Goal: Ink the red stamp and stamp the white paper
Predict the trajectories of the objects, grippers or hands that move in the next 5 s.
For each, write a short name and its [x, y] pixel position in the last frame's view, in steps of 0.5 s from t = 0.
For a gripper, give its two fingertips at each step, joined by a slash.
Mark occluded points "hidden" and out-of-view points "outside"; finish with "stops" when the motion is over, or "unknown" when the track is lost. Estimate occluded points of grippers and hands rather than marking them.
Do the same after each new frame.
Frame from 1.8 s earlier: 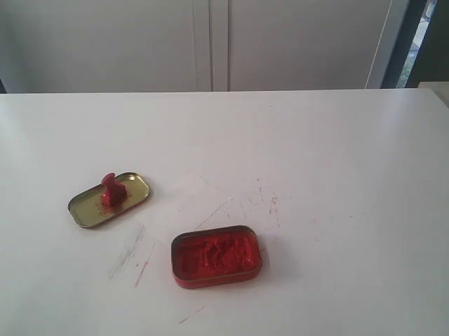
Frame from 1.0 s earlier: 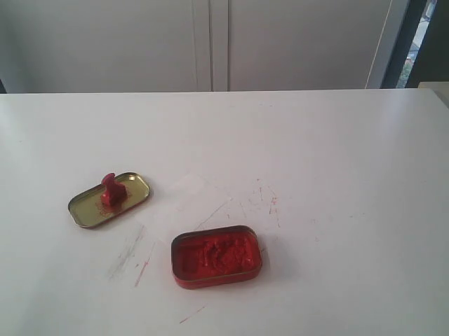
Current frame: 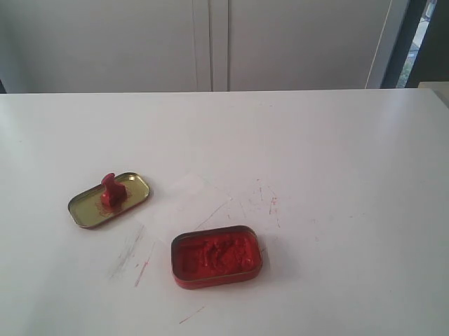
robot's left gripper: outside outside outside outside outside outside [24, 143]/[27, 144] [65, 148]/[67, 149] [96, 149]/[98, 150] [103, 167]/[105, 168] [114, 160]/[116, 161]

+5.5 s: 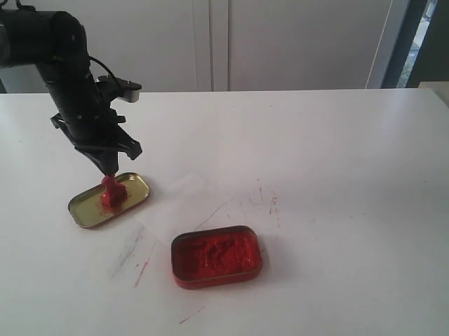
red stamp: [113, 191] [113, 191] [113, 191] [113, 191] [113, 191] [113, 192] [106, 176] [101, 163] [140, 178] [177, 206] [215, 234]
robot's left gripper: [114, 172]/[116, 173] [101, 167]/[119, 174] [106, 183]/[124, 189] [106, 183]/[124, 188] [109, 189]/[127, 194] [110, 190]/[121, 193] [104, 171]/[115, 174] [98, 160]/[110, 164] [137, 173]/[147, 179] [183, 196]/[192, 204] [215, 231]/[223, 241]

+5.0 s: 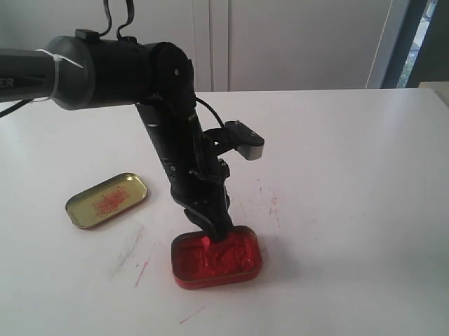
red stamp: [215, 234] [218, 238] [221, 242] [224, 245] [224, 251] [224, 251] [224, 251] [224, 251] [223, 252] [223, 249] [226, 240]
robot's left gripper: [215, 231]/[223, 241] [221, 230]/[229, 239] [231, 235]/[239, 245] [228, 236]/[237, 245] [225, 245]/[234, 254] [225, 250]/[233, 259] [225, 252]/[234, 262] [225, 254]/[234, 263] [226, 250]/[234, 259] [223, 248]/[231, 257] [229, 235]/[236, 243]

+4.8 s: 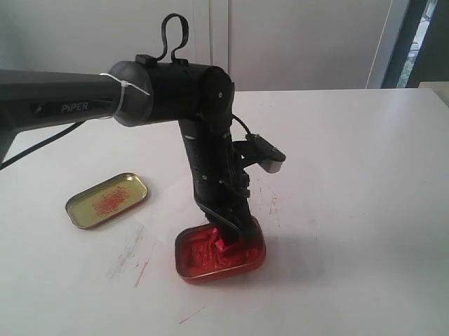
red stamp: [226, 242] [226, 237] [227, 232] [227, 231] [222, 233] [218, 235] [217, 236] [217, 235] [220, 232] [221, 233] [223, 235]
red ink pad tin: [220, 250] [221, 246] [222, 240] [221, 240] [216, 242] [211, 244] [210, 245] [210, 244] [212, 240] [214, 241] [216, 244]
robot's left gripper: [229, 235]/[236, 243] [228, 236]/[235, 244] [227, 229]/[235, 237] [229, 223]/[236, 231] [228, 223]/[235, 231] [220, 229]/[227, 237] [219, 228]/[226, 236] [221, 231]/[228, 240] [220, 229]/[227, 239] [227, 224]/[233, 234] [228, 231]/[234, 240]

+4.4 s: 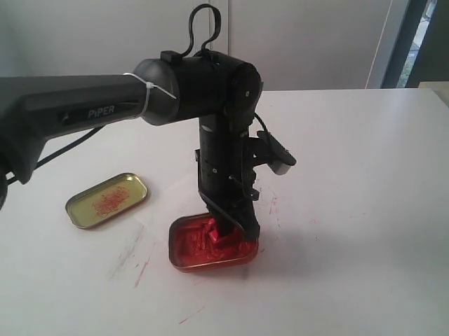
red stamp: [221, 232] [223, 234] [224, 236] [225, 236] [224, 230] [213, 214] [191, 191] [173, 190] [179, 188] [184, 191] [182, 191]
red ink pad tin: [214, 240] [215, 243] [217, 246] [218, 250] [220, 253] stops
robot's left gripper: [224, 224]/[231, 234] [223, 227]/[230, 236] [234, 225]/[242, 234] [228, 229]/[235, 238] [228, 229]/[235, 238] [217, 211]/[225, 219] [190, 183]/[197, 190] [169, 184]/[177, 190] [180, 182]/[187, 188] [183, 187]/[190, 193] [184, 184]/[192, 190]

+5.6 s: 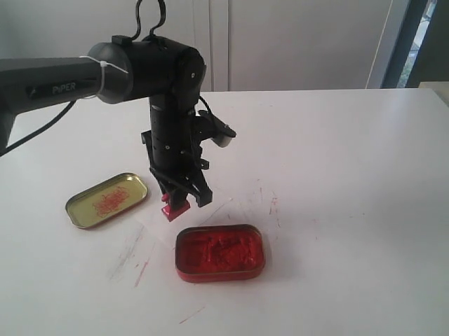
red stamp: [175, 207] [168, 204] [165, 208] [165, 212] [166, 214] [166, 214] [166, 214] [166, 214] [166, 214] [165, 215] [162, 216]
robot's left gripper: [173, 200]/[181, 207] [170, 203]/[177, 210] [163, 212]/[170, 219] [165, 216]/[171, 223] [166, 219]/[173, 226] [166, 219]/[173, 226] [167, 219]/[173, 226] [166, 218]/[173, 225] [165, 214]/[172, 221] [164, 213]/[171, 220] [162, 212]/[169, 219]

